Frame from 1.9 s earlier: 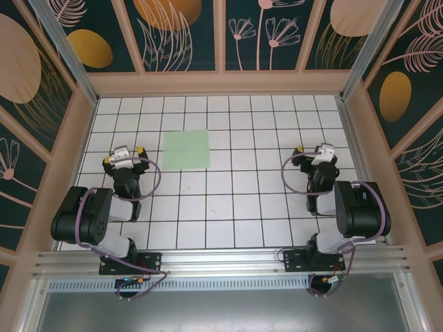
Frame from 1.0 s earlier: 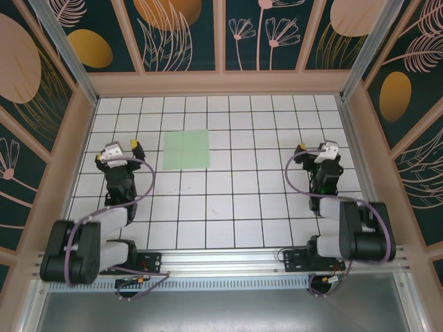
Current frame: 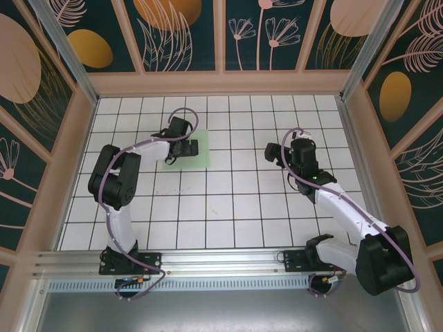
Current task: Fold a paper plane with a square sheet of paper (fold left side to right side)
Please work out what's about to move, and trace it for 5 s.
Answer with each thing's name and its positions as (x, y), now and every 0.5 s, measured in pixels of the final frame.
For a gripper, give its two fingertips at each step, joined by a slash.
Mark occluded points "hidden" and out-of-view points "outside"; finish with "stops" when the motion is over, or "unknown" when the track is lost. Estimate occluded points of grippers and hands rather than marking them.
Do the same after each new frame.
light green paper sheet: (186, 149) (190, 151) (205, 159) (219, 168) (220, 169) (220, 169) (220, 169) (218, 170) (225, 168) (249, 143) (250, 116)
robot's left gripper: (170, 150)/(192, 149) (174, 154)/(195, 154) (192, 165)/(214, 165) (204, 173)/(226, 173) (201, 181)/(221, 179) (202, 181)/(219, 178) (202, 181)/(218, 179) (202, 181)/(218, 179) (191, 171)/(209, 167) (186, 148)/(202, 142) (202, 116)/(211, 117)
robot's right gripper: (272, 147)/(294, 153) (272, 147)/(295, 154) (270, 150)/(293, 156) (267, 156)/(289, 162) (239, 148)/(261, 151) (223, 158)/(243, 160) (217, 163)/(237, 164) (220, 165)/(232, 166) (230, 167)/(234, 168) (253, 138)/(255, 139) (252, 110)/(252, 109)

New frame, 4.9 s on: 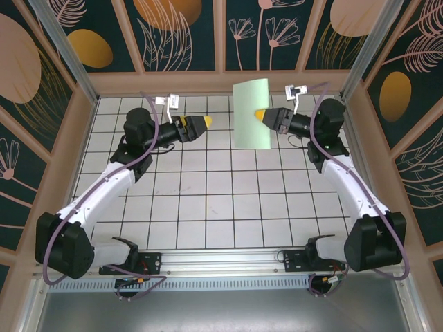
light green paper sheet: (252, 116) (241, 116) (229, 117) (233, 154) (230, 163) (228, 170) (232, 168) (235, 166) stops
robot's left gripper: (199, 119)/(210, 119) (212, 116)/(215, 119) (216, 126)/(216, 126) (215, 158)/(216, 158) (211, 172)/(211, 172) (210, 171)/(216, 168) (222, 166)/(231, 162) (226, 167)/(234, 163) (227, 167)/(233, 164) (227, 167)/(233, 164) (223, 165)/(231, 162)
robot's right gripper: (255, 113)/(256, 113) (241, 109)/(241, 108) (246, 111)/(250, 111) (255, 138)/(266, 142) (239, 165)/(246, 167) (240, 173)/(246, 175) (240, 173)/(245, 175) (240, 170)/(247, 173) (238, 158)/(245, 163) (236, 162)/(238, 164) (240, 163)/(240, 163)

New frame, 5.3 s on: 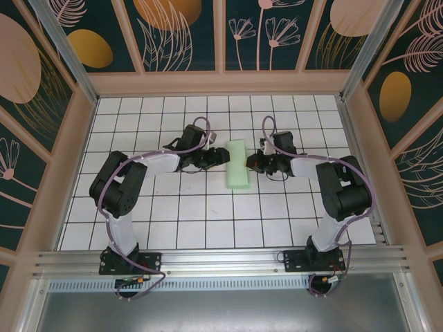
robot's left gripper: (220, 163)/(230, 159) (223, 168)/(231, 164) (225, 167)/(231, 165) (225, 167)/(231, 165) (226, 167)/(232, 165) (226, 167)/(233, 165) (226, 167)/(233, 166) (226, 167)/(233, 166) (226, 167)/(233, 166) (218, 161)/(230, 160) (235, 159)/(241, 158)
robot's right gripper: (245, 164)/(245, 164) (247, 167)/(247, 167) (247, 167)/(250, 169) (261, 158)/(266, 161) (260, 161)/(266, 164) (255, 164)/(261, 167) (252, 166)/(258, 168) (246, 168)/(251, 170) (243, 173)/(247, 175) stops

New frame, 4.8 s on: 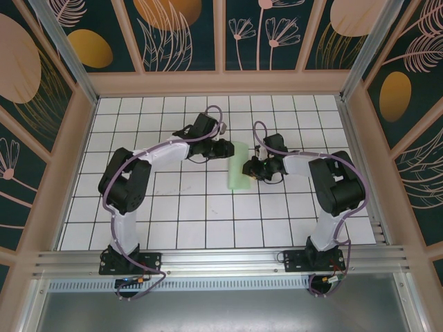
robot's left gripper: (227, 154)/(233, 153) (234, 165)/(239, 164) (230, 166)/(236, 165) (215, 161)/(221, 159) (232, 159)/(237, 158) (229, 159)/(235, 158) (224, 151)/(231, 149) (221, 146)/(228, 143) (223, 154)/(230, 152) (229, 161)/(236, 159) (229, 161)/(236, 160)
robot's right gripper: (243, 173)/(247, 175) (243, 173)/(247, 175) (243, 173)/(248, 175) (243, 173)/(248, 175) (243, 173)/(247, 175) (243, 174)/(247, 175) (243, 174)/(247, 175) (243, 174)/(247, 175) (243, 174)/(247, 175) (242, 174)/(247, 175) (251, 151)/(255, 154)

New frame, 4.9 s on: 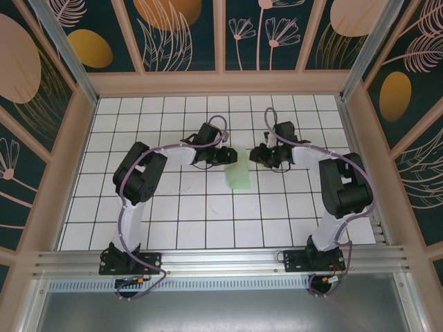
robot's left gripper: (229, 161)/(236, 160) (229, 161)/(236, 160) (229, 161)/(237, 160) (230, 165)/(238, 164) (230, 168)/(238, 168) (232, 173)/(239, 174) (234, 177)/(242, 178) (237, 181)/(245, 183) (238, 187)/(246, 189) (234, 184)/(243, 186) (226, 177)/(236, 178)
robot's right gripper: (250, 159)/(254, 161) (241, 147)/(244, 149) (238, 151)/(241, 152) stops

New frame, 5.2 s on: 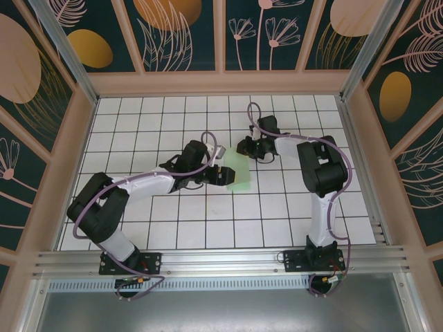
robot's left gripper: (225, 175)/(235, 177) (234, 174)/(243, 174) (233, 184)/(240, 185) (234, 186)/(240, 189) (232, 196)/(238, 199) (225, 176)/(232, 178) (229, 178)/(235, 177) (228, 182)/(234, 181) stops
robot's right gripper: (238, 152)/(241, 153) (238, 152)/(241, 153) (238, 152)/(242, 153) (238, 152)/(242, 154) (238, 152)/(242, 154) (235, 148)/(244, 152) (247, 163)/(258, 167) (247, 169)/(258, 174) (245, 174)/(256, 178) (246, 171)/(257, 176) (242, 176)/(253, 181)

